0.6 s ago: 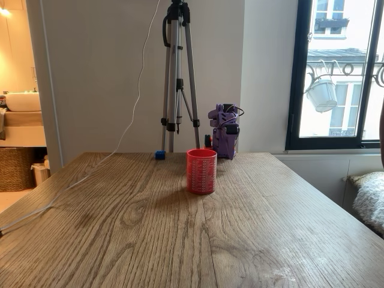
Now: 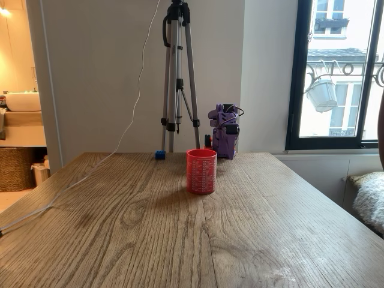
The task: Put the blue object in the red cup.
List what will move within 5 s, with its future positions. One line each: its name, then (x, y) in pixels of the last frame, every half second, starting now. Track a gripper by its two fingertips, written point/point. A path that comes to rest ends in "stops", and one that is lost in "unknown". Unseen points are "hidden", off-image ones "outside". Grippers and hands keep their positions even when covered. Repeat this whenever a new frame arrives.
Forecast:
purple gripper: (231, 160)/(230, 158) (231, 160)/(230, 158) (231, 160)/(230, 158) (226, 155)/(226, 154) (213, 145)/(214, 144) (195, 145)/(197, 144) (176, 147)/(178, 147) (164, 149)/(167, 149) (161, 150)/(169, 149) (155, 153)/(171, 153) (153, 153)/(174, 155)

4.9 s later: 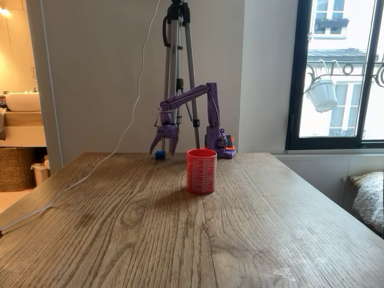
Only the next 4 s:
blue block: (160, 155) (172, 148) (183, 140) (194, 132) (200, 135) (204, 138) hidden hidden hidden
purple gripper: (150, 155)/(172, 156) (165, 148)/(181, 149) (180, 141)/(189, 142) (195, 134)/(197, 134) (202, 136)/(203, 137) (207, 134)/(207, 140) (211, 120)/(207, 140) (225, 110)/(222, 122) (238, 100)/(236, 103)

